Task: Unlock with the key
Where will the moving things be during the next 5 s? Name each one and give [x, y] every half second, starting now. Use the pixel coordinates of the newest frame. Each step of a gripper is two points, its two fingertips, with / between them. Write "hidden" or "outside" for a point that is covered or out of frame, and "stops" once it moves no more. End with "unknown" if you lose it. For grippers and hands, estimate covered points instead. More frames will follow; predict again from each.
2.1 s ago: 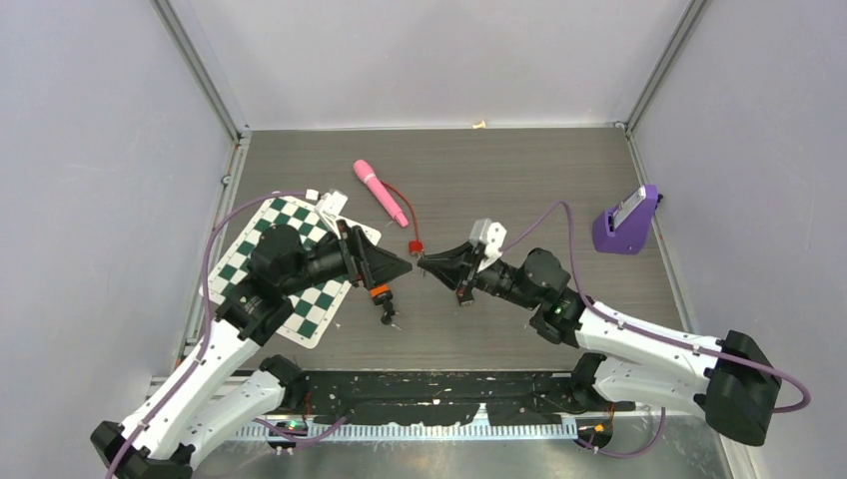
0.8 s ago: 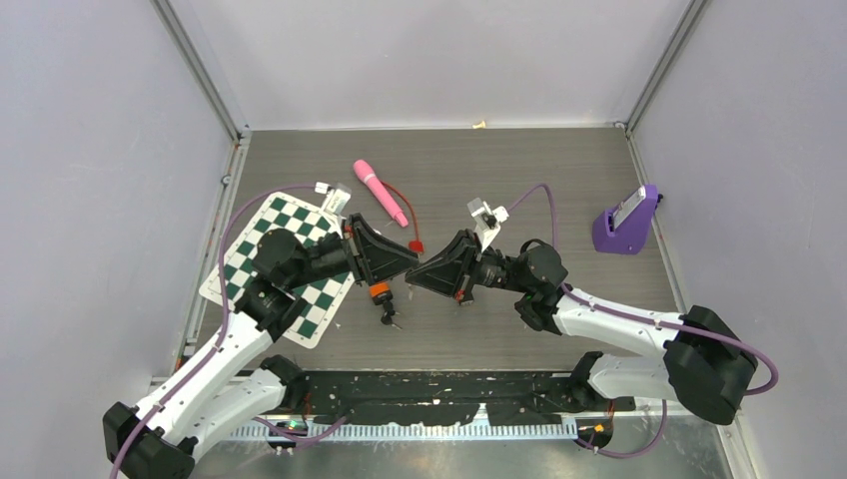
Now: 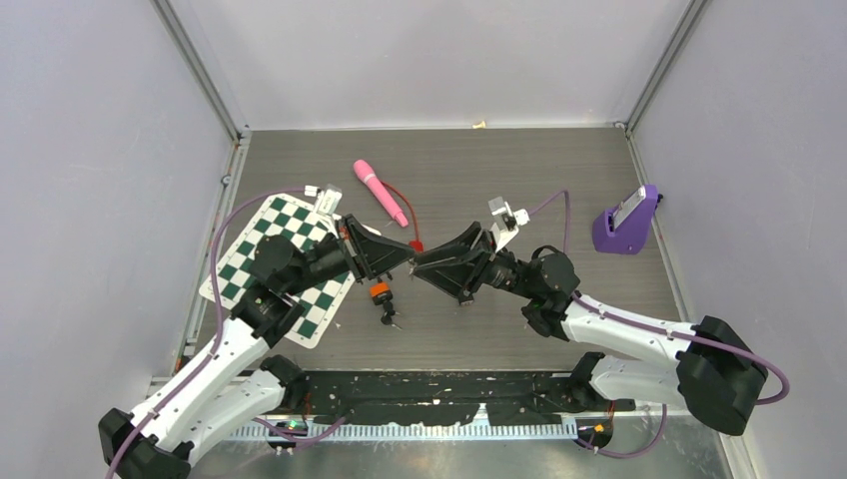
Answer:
small silver keys on ring: [412, 271] [415, 276] [416, 273] [415, 270] [415, 268] [417, 267] [416, 270] [422, 272] [453, 277] [475, 292] [484, 295]
robot's left gripper: [413, 248]/[414, 248] [417, 249]/[417, 249] [417, 247]/[417, 248] [416, 245]/[416, 245] [417, 245]/[417, 245] [418, 246]/[419, 247] [420, 246]/[420, 247] [420, 247]/[421, 249] [406, 242]/[428, 244] [425, 284]/[458, 276] [441, 294]/[469, 287]
robot's right gripper: [415, 269]/[415, 257] [412, 265]/[412, 261] [414, 264]/[414, 261] [416, 264]/[416, 262] [418, 262]/[418, 257] [419, 260]/[419, 256] [417, 261]/[417, 259] [420, 262]/[420, 262] [455, 275]/[455, 275] [476, 295]/[476, 295] [486, 296]/[486, 296]

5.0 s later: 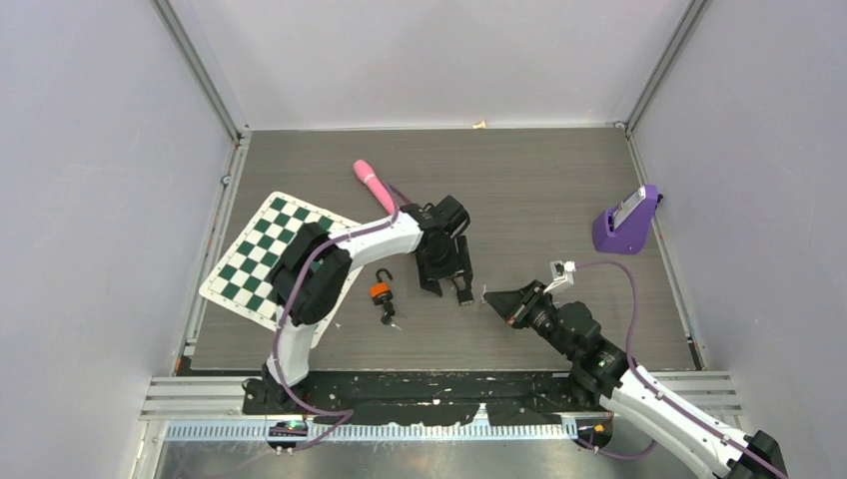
black cable padlock: [459, 278] [459, 278] [435, 271] [396, 253] [388, 246] [390, 245] stops
small silver keys on ring: [484, 295] [484, 295] [471, 301] [430, 297] [411, 284] [409, 281] [412, 281] stops
robot's left gripper: [442, 293]/[469, 286] [451, 293]/[472, 290] [433, 292]/[446, 288] [397, 273]/[408, 264] [392, 266]/[401, 256] [395, 265]/[404, 254] stops
robot's right gripper: [486, 296]/[486, 296] [486, 296]/[486, 296] [477, 305]/[477, 305] [433, 295]/[433, 294] [410, 281]/[410, 281] [410, 283]/[411, 282] [417, 282]/[417, 282] stops

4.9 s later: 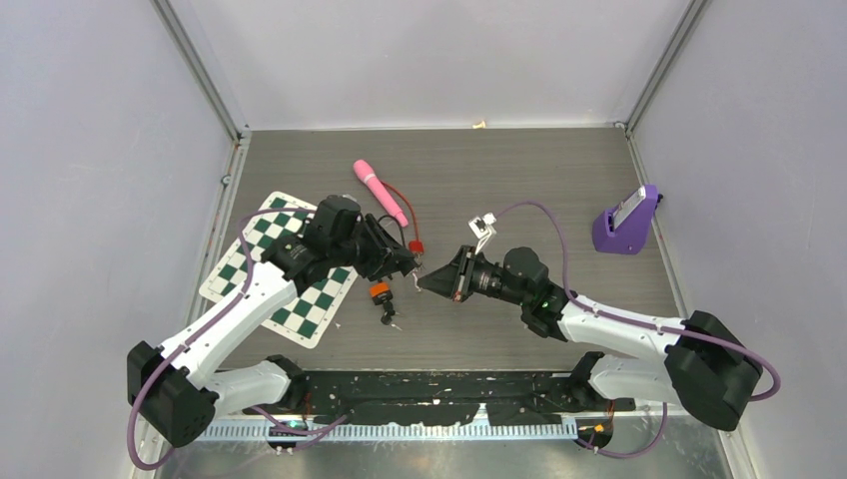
robot's right gripper: [419, 282]/[419, 282] [424, 284]/[425, 284] [419, 277]/[419, 277] [420, 275]/[420, 275] [420, 273]/[420, 273] [420, 272]/[420, 272] [419, 270]/[419, 270] [414, 272]/[414, 272] [423, 268]/[423, 268] [426, 267]/[426, 267] [431, 261]/[431, 261]

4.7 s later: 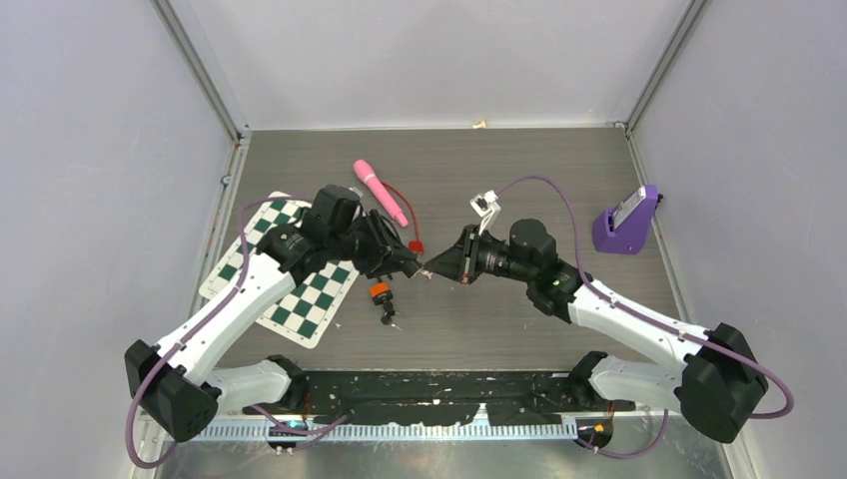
small silver keys on ring: [426, 274] [433, 274] [437, 273] [441, 271] [442, 270] [443, 269] [441, 267] [441, 266] stops
robot's left gripper: [403, 266]/[413, 257] [413, 272]/[420, 259] [416, 270]/[422, 256] [420, 268]/[425, 254] [420, 266]/[425, 252] [420, 266]/[425, 252] [420, 264]/[425, 249] [421, 264]/[425, 249] [421, 264]/[425, 250] [420, 260]/[423, 246] [418, 258]/[421, 244]
robot's right gripper: [427, 264]/[427, 264] [434, 265]/[434, 265] [436, 264]/[436, 264] [448, 260]/[448, 260] [450, 257]/[450, 257] [448, 258]/[448, 258] [447, 257]/[447, 257] [447, 256]/[447, 256] [446, 256]/[446, 256] stops

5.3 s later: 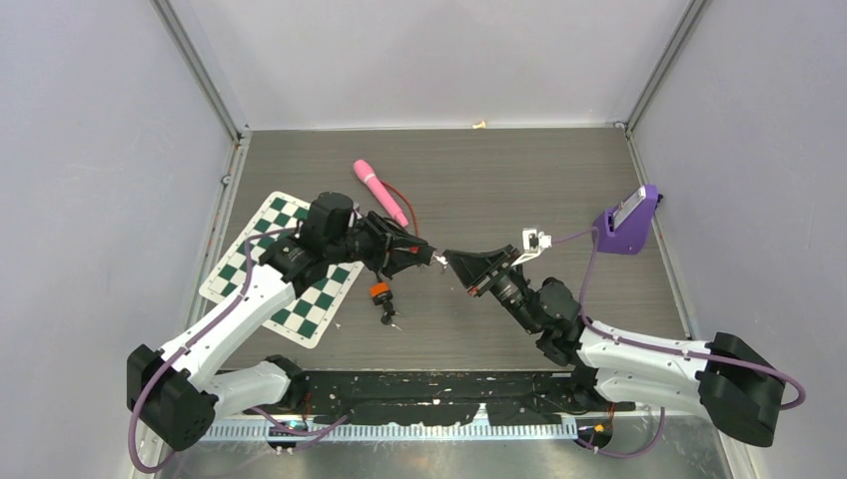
black cable padlock: [405, 243] [405, 242] [404, 237] [401, 239] [399, 240] [398, 244] [415, 267] [429, 270] [438, 263] stops
small silver keys on ring: [441, 261] [439, 259] [430, 259] [431, 277] [441, 308] [449, 327] [451, 327] [451, 327] [451, 327] [451, 327] hidden
robot's left gripper: [420, 258]/[425, 244] [420, 257]/[425, 243] [417, 255]/[422, 242] [414, 258]/[419, 244] [408, 260]/[415, 247] [408, 263]/[415, 251] [412, 284]/[424, 277] [424, 285]/[437, 282] [428, 277]/[447, 271] [405, 270]/[440, 255] [352, 278]/[387, 267]
robot's right gripper: [446, 251]/[446, 250] [444, 250]/[444, 250] [433, 251]/[433, 251] [428, 251]/[428, 251] [426, 252]/[426, 252] [438, 254]/[443, 253] [466, 291]/[488, 285] [473, 306]/[495, 299] [470, 312]/[491, 304] [464, 321]/[485, 311] [442, 330]/[458, 319]

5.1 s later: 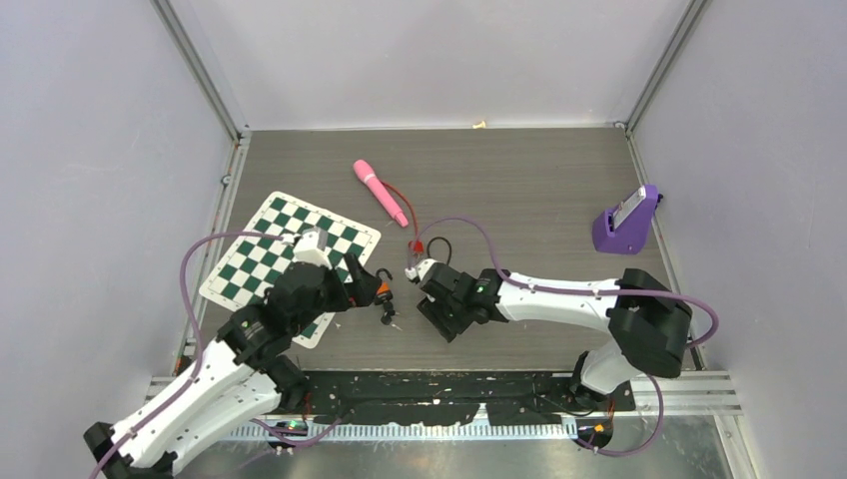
small silver keys on ring: hidden hidden hidden hidden hidden hidden [434, 313] [424, 300] stops
robot's left gripper: [343, 284]/[378, 279] [330, 280]/[365, 282] [341, 286]/[376, 289] [343, 289]/[377, 293] [346, 290]/[381, 297] [368, 293]/[399, 296] [398, 299]/[420, 291] [413, 296]/[426, 289] [417, 292]/[423, 288] [415, 286]/[422, 282] [417, 282]/[417, 282]
robot's right gripper: [443, 333]/[456, 320] [451, 339]/[456, 324] [448, 334]/[453, 317] [448, 331]/[451, 315] [448, 320]/[448, 319] [440, 319]/[440, 318] [439, 311]/[440, 310] [429, 299]/[430, 299] stops

